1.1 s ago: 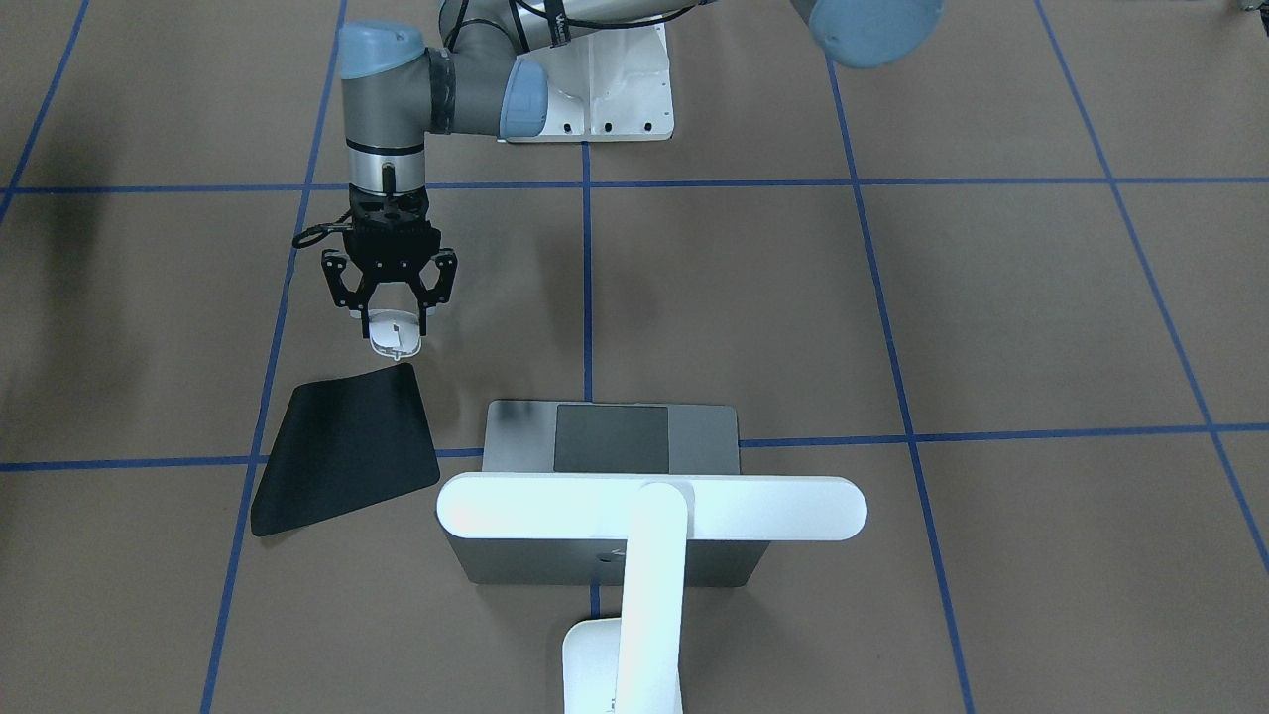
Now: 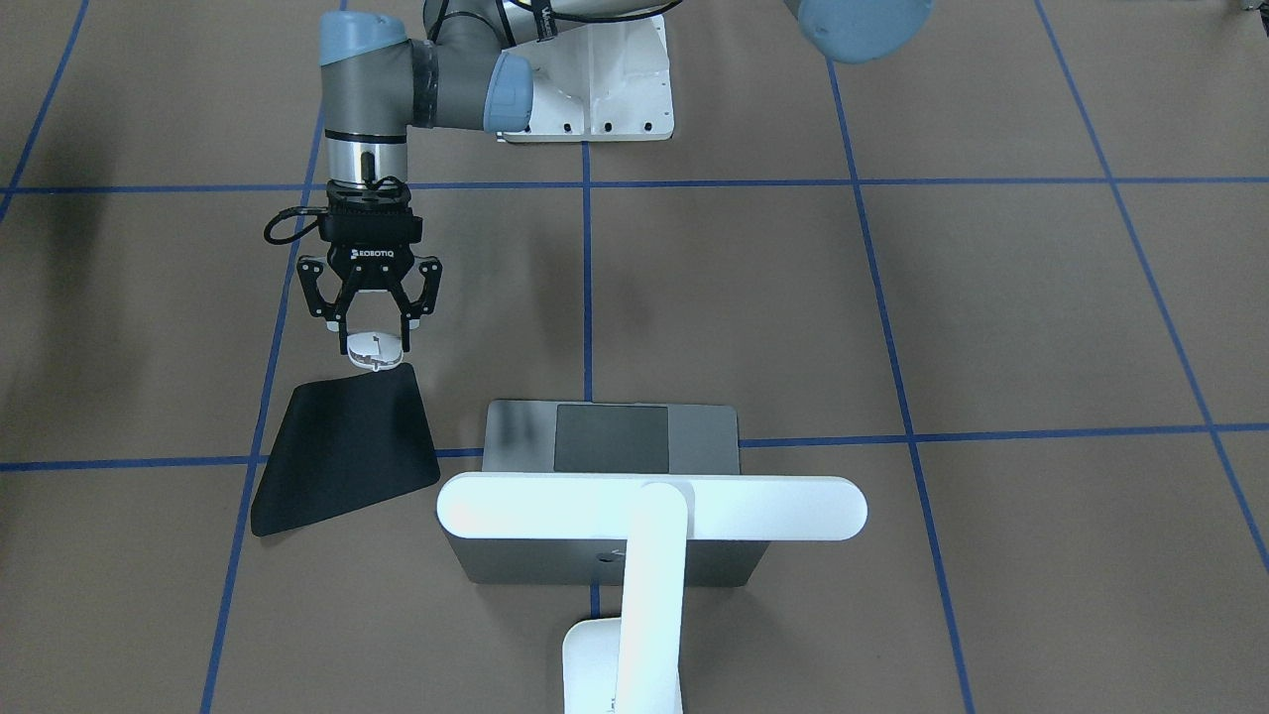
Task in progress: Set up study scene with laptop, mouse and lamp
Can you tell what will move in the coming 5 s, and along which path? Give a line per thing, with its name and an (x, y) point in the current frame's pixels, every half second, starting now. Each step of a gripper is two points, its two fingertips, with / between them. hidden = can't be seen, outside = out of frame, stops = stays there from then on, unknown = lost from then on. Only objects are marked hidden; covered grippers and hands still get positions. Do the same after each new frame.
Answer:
white computer mouse: (375, 351) (381, 381) (387, 411) (391, 432) stops
robot's left gripper: (403, 353)/(350, 355) (397, 357)/(342, 358) (404, 351)/(326, 352) (406, 348)/(320, 348) (420, 332)/(333, 329) (529, 306)/(448, 308) (645, 342)/(563, 348) (810, 374)/(728, 381) (969, 381)/(885, 386) (1186, 372)/(1095, 371) outside/(1242, 344)

